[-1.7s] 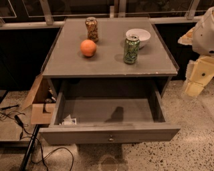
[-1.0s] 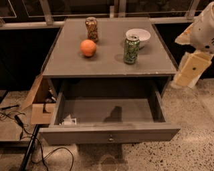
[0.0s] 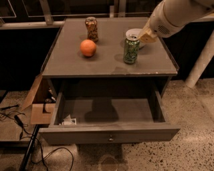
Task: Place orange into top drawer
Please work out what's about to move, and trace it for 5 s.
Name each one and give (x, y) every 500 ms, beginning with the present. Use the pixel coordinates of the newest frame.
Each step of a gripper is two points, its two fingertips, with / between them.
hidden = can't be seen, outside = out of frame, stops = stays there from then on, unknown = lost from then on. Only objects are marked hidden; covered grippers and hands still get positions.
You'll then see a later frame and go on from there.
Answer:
robot gripper: (139, 40)/(142, 34) (132, 38)/(135, 33) (125, 37)/(128, 32) (117, 37)/(120, 32) (110, 40)/(114, 33) (103, 43)/(108, 34) (98, 50)/(106, 32) (93, 58)/(105, 30) (89, 59)/(100, 31) (84, 61)/(95, 32) (79, 63)/(90, 35)

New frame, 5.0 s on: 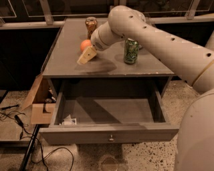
orange: (88, 48) (88, 48) (87, 48) (85, 49) (86, 51) (89, 53) (95, 56) (102, 65) (108, 78) (112, 89) (113, 94)
robot gripper: (79, 63)/(90, 35) (79, 62)/(89, 36) (80, 60)/(87, 39) (80, 58)/(85, 43) (83, 59)/(86, 45) (87, 62)/(90, 47) (94, 65)/(96, 49) (101, 76)/(103, 58) (107, 89)/(109, 70) (111, 100)/(112, 81) (112, 105)/(113, 86)

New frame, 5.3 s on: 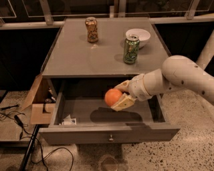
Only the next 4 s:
orange: (114, 98) (117, 102) (120, 105) (120, 108) (120, 110) (119, 110) (119, 110) (118, 110) (117, 112)
robot gripper: (113, 109)/(114, 89) (117, 113)/(117, 93) (119, 115)/(120, 97) (119, 117)/(120, 99) (119, 118)/(119, 101) (118, 119)/(119, 102) (118, 119)/(119, 102) (118, 119)/(119, 98) (120, 123)/(122, 91)

